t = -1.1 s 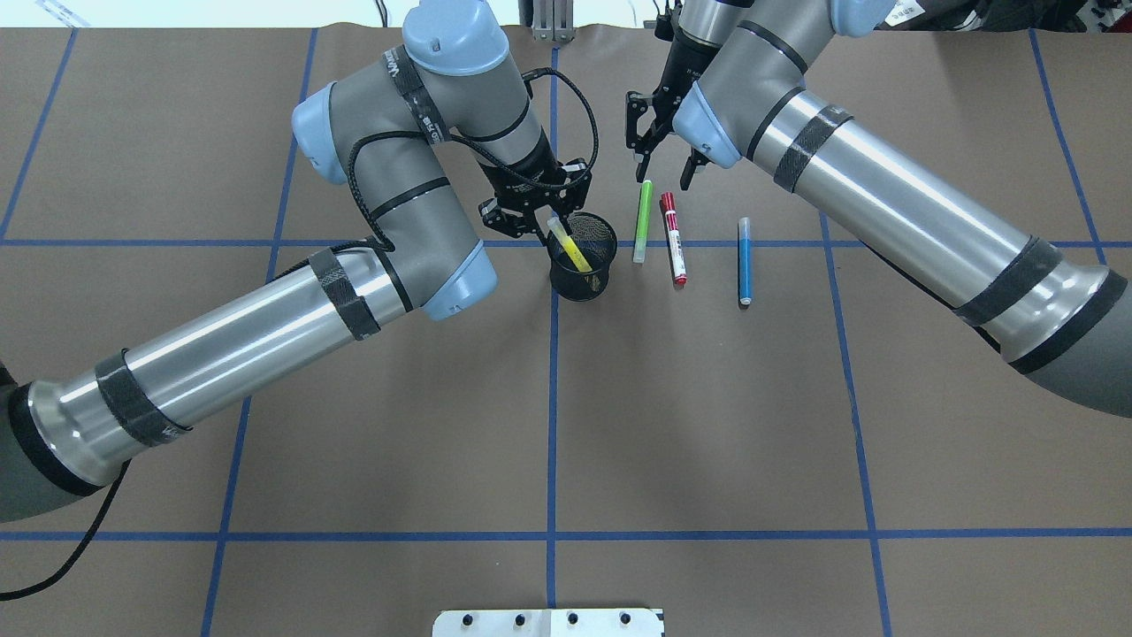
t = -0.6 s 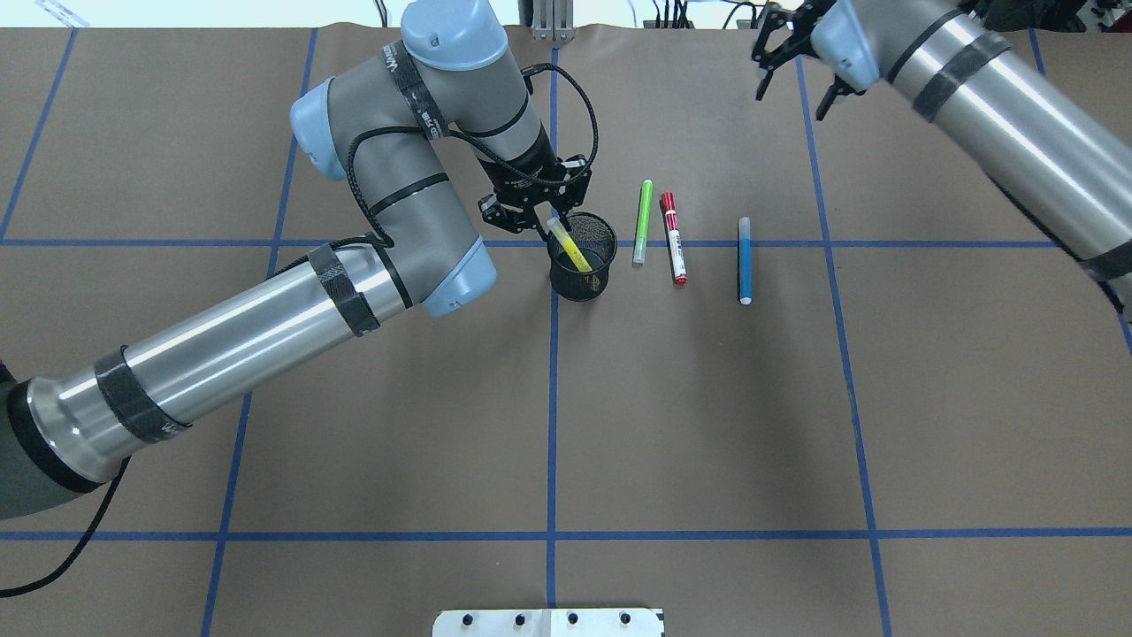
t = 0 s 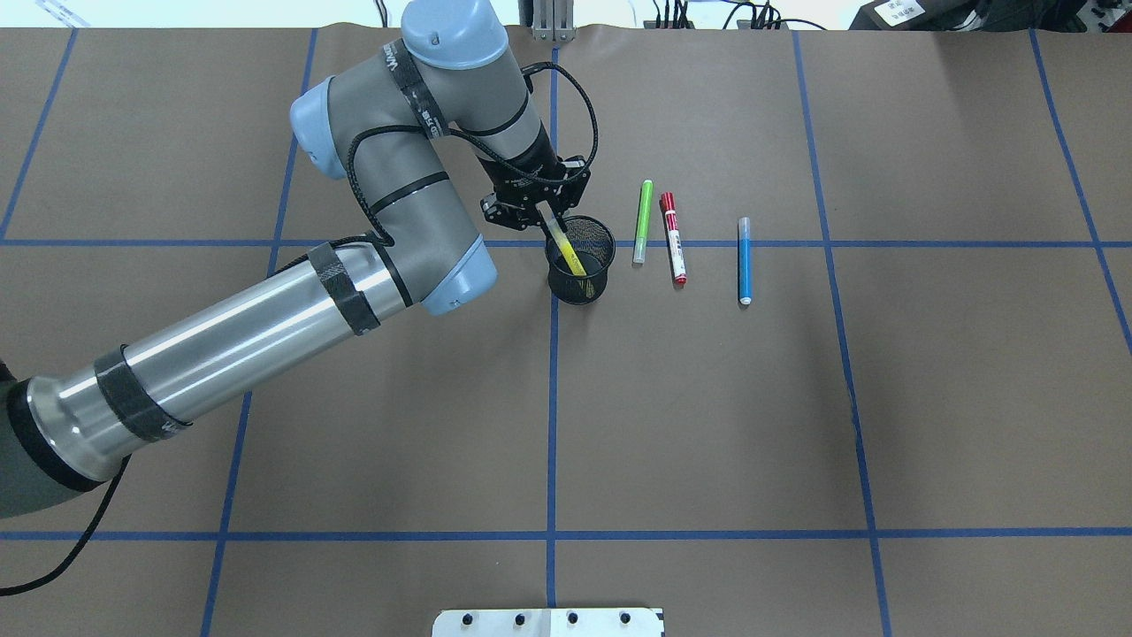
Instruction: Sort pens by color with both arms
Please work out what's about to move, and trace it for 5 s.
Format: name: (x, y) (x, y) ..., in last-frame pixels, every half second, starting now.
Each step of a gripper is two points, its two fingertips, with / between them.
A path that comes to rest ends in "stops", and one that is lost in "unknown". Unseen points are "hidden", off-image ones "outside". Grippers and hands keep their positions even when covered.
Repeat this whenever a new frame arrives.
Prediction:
yellow highlighter pen: (566, 244) (560, 197) (553, 151) (556, 115) (577, 130) (580, 156) hidden (575, 212) stops
robot's left gripper: (550, 231)/(562, 226) (547, 204)/(558, 198) (533, 148)/(545, 142) (530, 79)/(543, 73) (570, 116)/(583, 111) (585, 147)/(596, 143) (570, 159)/(608, 145) (545, 109)/(616, 93) (428, 21)/(504, 16) outside (88, 23)/(161, 33)
robot's right gripper: outside/(1017, 1) outside outside outside outside outside outside outside outside outside outside

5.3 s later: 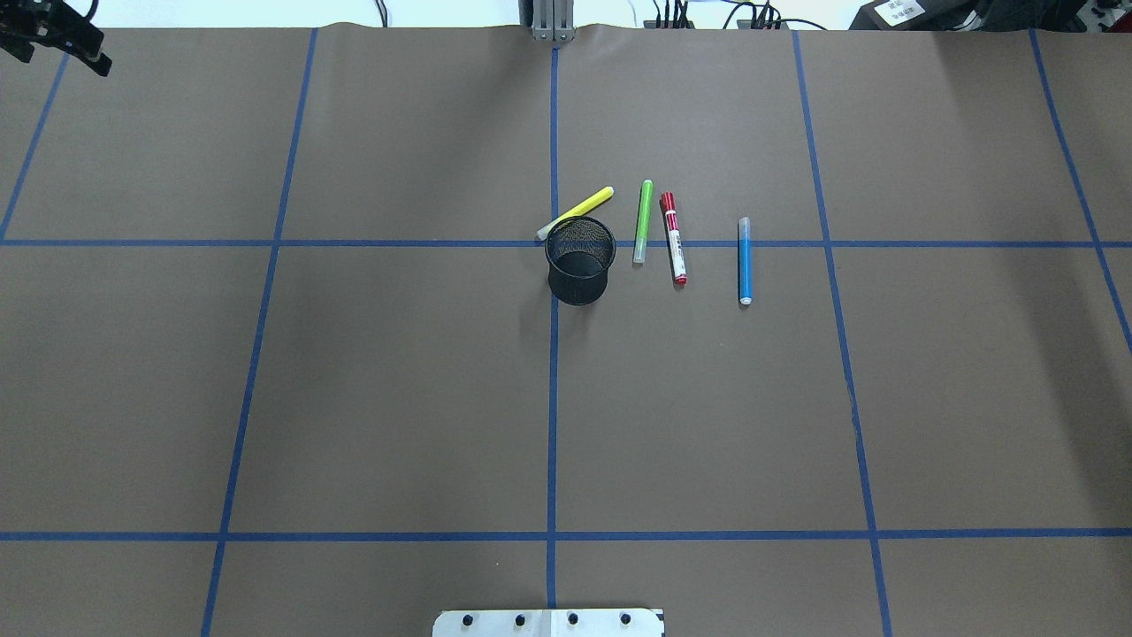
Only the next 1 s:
robot's left gripper: (32, 56)/(103, 69) outside outside

